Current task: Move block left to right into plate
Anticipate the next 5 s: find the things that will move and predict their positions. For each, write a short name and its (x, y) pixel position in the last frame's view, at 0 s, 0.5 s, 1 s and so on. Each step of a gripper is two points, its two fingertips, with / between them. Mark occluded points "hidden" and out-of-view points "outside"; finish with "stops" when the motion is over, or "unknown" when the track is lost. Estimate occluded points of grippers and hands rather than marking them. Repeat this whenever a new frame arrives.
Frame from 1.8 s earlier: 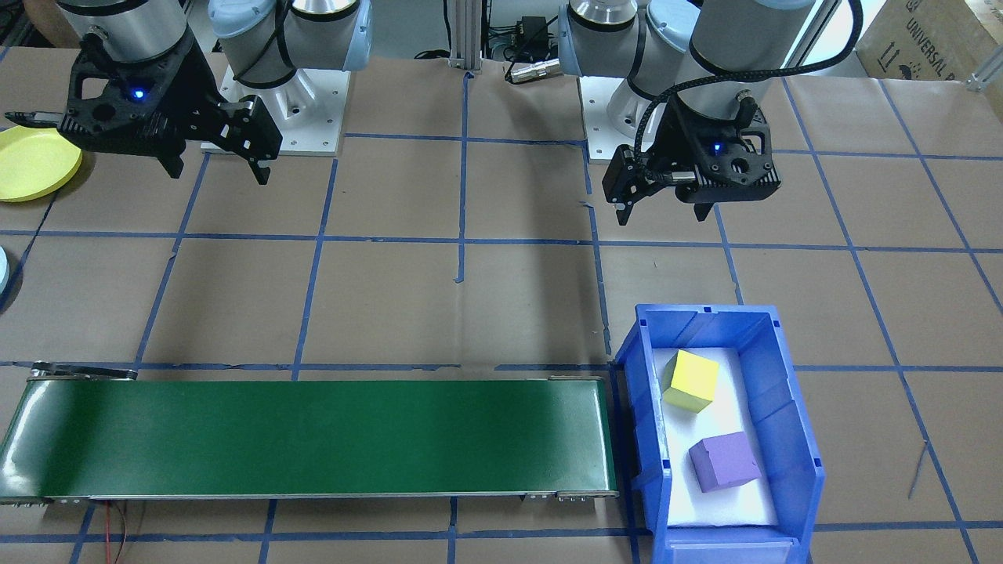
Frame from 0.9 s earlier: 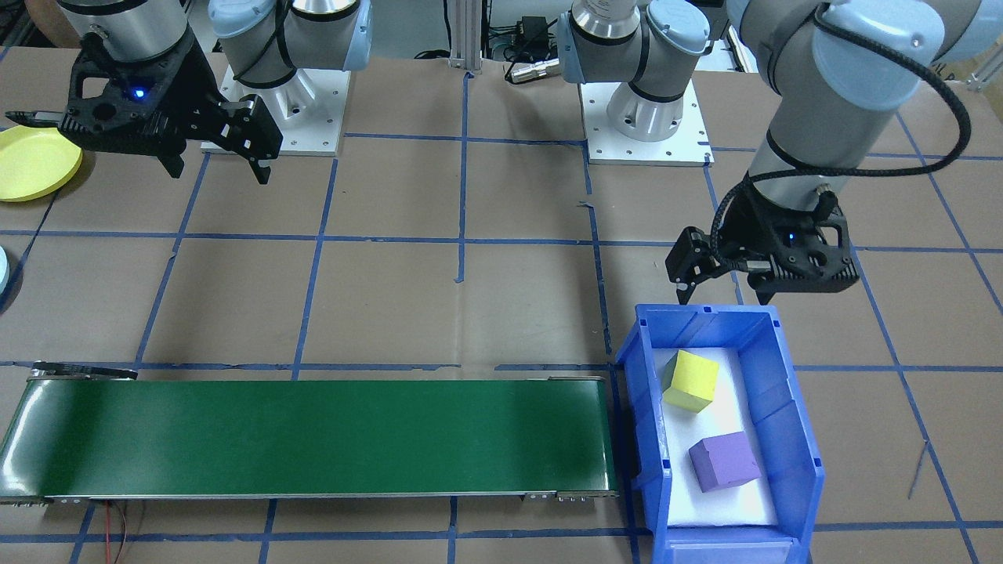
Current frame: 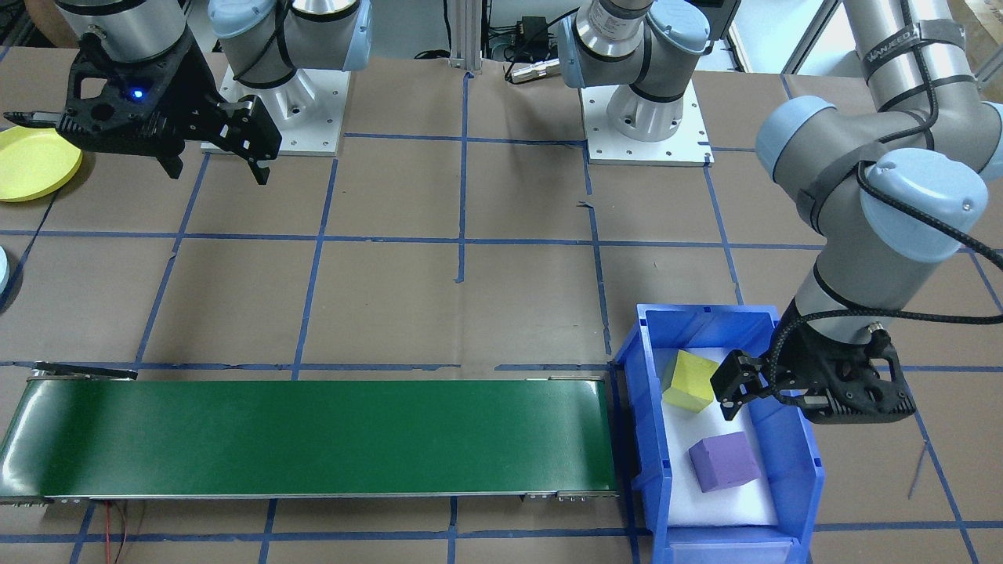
purple block: (724, 462) (724, 462) (724, 462) (724, 462) (702, 442) (676, 419) (644, 406) (599, 416) (572, 420) (556, 420) (541, 420)
right gripper: (729, 418)/(809, 420) (717, 433)/(793, 439) (706, 447)/(777, 458) (694, 462)/(761, 477) (671, 440)/(736, 447) (646, 413)/(710, 409) (615, 398)/(678, 390) (573, 407)/(632, 409) (566, 404)/(630, 411) (582, 394)/(656, 402) (598, 384)/(682, 393)

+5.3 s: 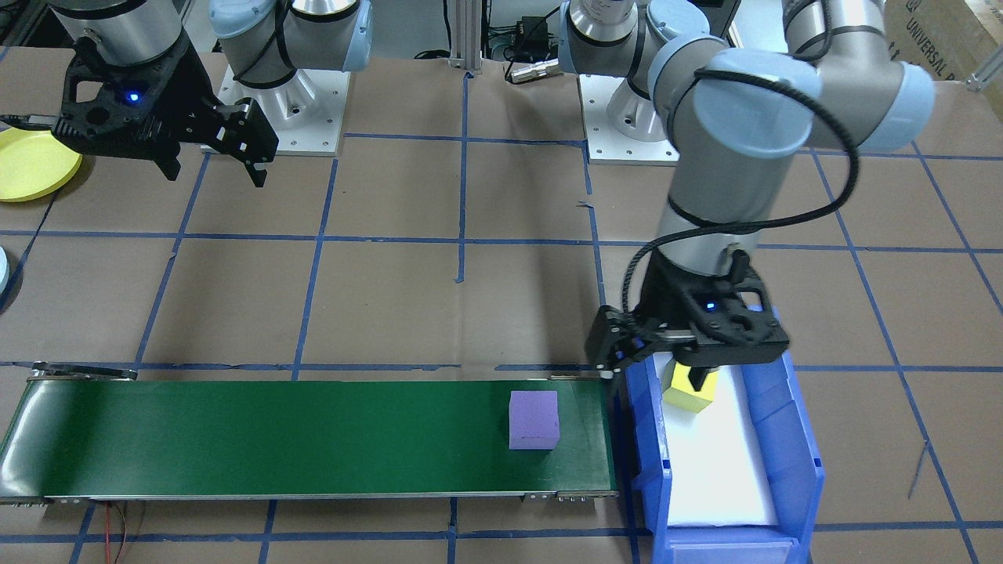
purple block: (533, 420) (507, 420) (481, 420) (454, 420) (429, 421) (404, 421) (381, 421) (357, 422) (331, 422) (306, 423) (281, 423)
yellow block: (690, 381) (690, 381) (690, 381) (690, 381) (690, 381) (690, 381) (690, 381) (691, 384) (695, 390) (690, 395) (653, 393)
left gripper: (171, 179)/(259, 186) (167, 180)/(255, 187) (165, 181)/(252, 188) (165, 182)/(252, 190) (165, 182)/(252, 190) (165, 182)/(252, 190) (165, 182)/(252, 190) (153, 186)/(242, 193) (129, 195)/(218, 202) (106, 218)/(193, 223) (87, 305)/(164, 303)
right gripper: (607, 379)/(696, 389) (670, 375)/(751, 381) (709, 370)/(782, 376) (693, 365)/(756, 375) (685, 368)/(743, 380) (676, 371)/(729, 385) (670, 378)/(722, 389) (669, 383)/(720, 393) (674, 383)/(722, 396) (671, 383)/(718, 396) (632, 377)/(684, 387)

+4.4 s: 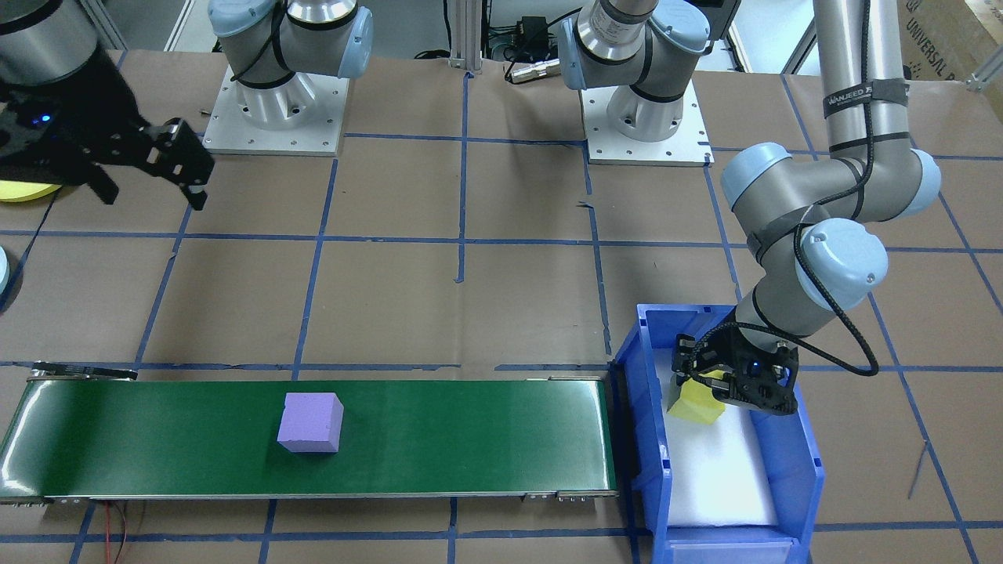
purple block: (310, 423) (285, 423) (261, 423) (237, 423) (213, 423) (188, 423) (163, 423) (137, 424) (97, 419) (29, 401) hidden
yellow block: (697, 395) (660, 393) (623, 392) (595, 402) (569, 417) (544, 429) (520, 429) (495, 429) (470, 429) (444, 429) (419, 430)
left gripper: (110, 202)/(199, 208) (90, 289)/(169, 288) (71, 376)/(140, 368) (88, 398)/(141, 399) (119, 396)/(153, 411) (144, 395)/(163, 422) (142, 397)/(161, 423) (140, 399)/(159, 423) (114, 393)/(132, 416) (39, 375)/(55, 392) outside
right gripper: (679, 384)/(724, 398) (639, 378)/(690, 388) (600, 371)/(656, 379) (577, 377)/(637, 385) (560, 388)/(622, 397) (555, 384)/(622, 395) (611, 312)/(693, 320) (642, 242)/(730, 250) (642, 198)/(727, 206) stops

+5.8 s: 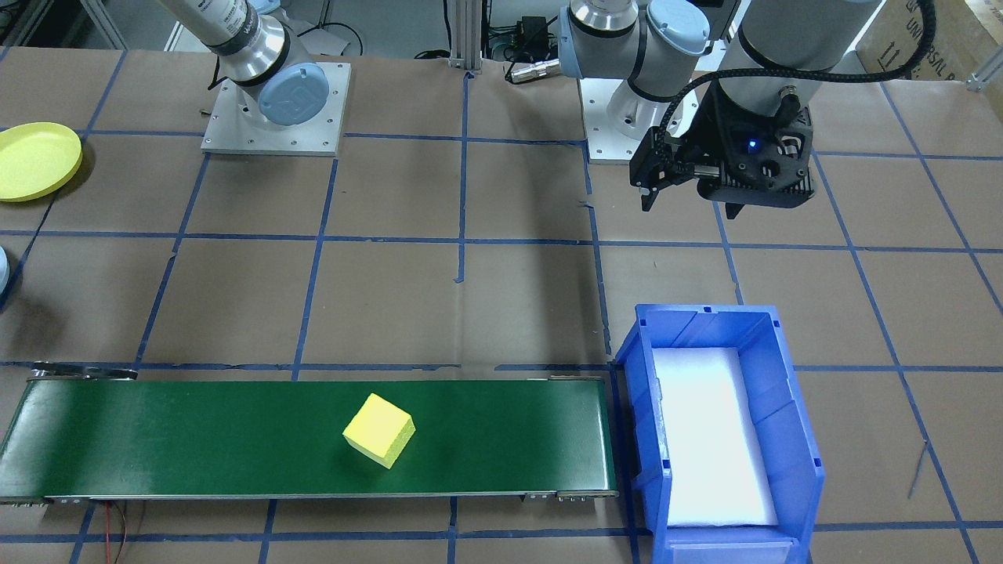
yellow block: (378, 431) (352, 431) (327, 431) (302, 431) (277, 431) (252, 431) (227, 432) (202, 432) (147, 394) (89, 352) (31, 309)
left gripper: outside outside outside outside (95, 393)/(110, 419) (119, 407)/(135, 432) (143, 421)/(159, 446) (167, 434)/(184, 459) (123, 393)/(140, 420) (72, 345)/(88, 374) (20, 298)/(36, 329)
right gripper: (646, 211)/(730, 219) (642, 209)/(727, 218) (637, 207)/(723, 217) (633, 203)/(719, 212) (629, 197)/(715, 205) (633, 198)/(718, 206) (637, 198)/(721, 206) (641, 199)/(724, 207) stops

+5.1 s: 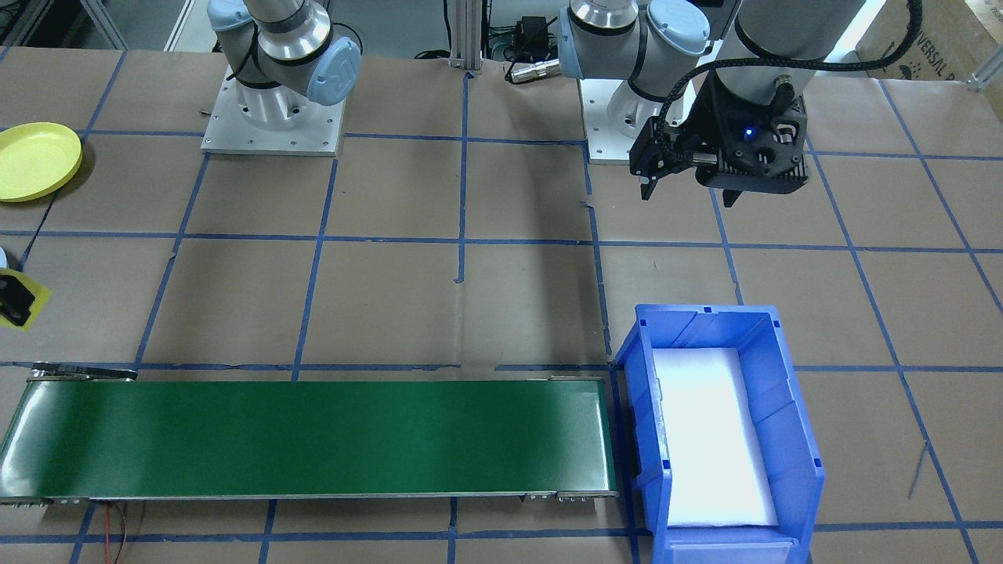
yellow block: (17, 299) (8, 208) (7, 145) (25, 148) (38, 150) stops
left gripper: (8, 287)/(23, 318) outside outside outside (9, 130)/(30, 153) (8, 136)/(48, 163) (7, 143)/(66, 173) (78, 145)/(153, 164) (174, 145)/(263, 149) (198, 146)/(290, 146) (198, 147)/(290, 147)

